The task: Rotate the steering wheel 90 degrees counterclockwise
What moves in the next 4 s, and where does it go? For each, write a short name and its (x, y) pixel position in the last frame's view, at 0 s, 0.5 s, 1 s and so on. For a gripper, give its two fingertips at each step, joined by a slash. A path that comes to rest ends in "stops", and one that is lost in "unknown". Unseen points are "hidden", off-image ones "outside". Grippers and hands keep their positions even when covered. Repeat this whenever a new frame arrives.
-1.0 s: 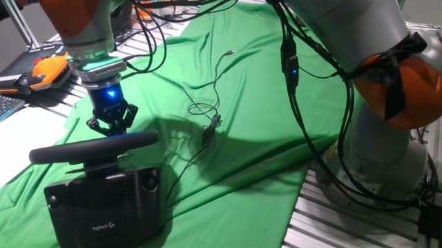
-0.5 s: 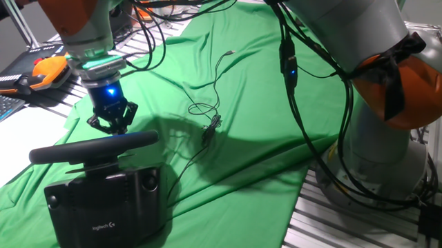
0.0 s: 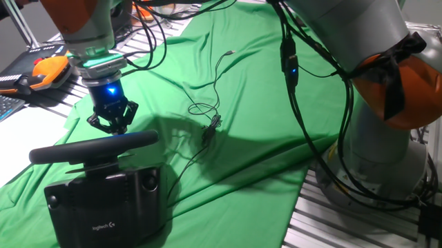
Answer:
gripper: (122, 141)/(122, 141) (122, 141)/(122, 141) (122, 140)/(122, 140) (120, 141)/(120, 141) (114, 144)/(114, 144) (113, 143)/(113, 143) (126, 131)/(126, 131) (134, 128)/(134, 128) (130, 130)/(130, 130)

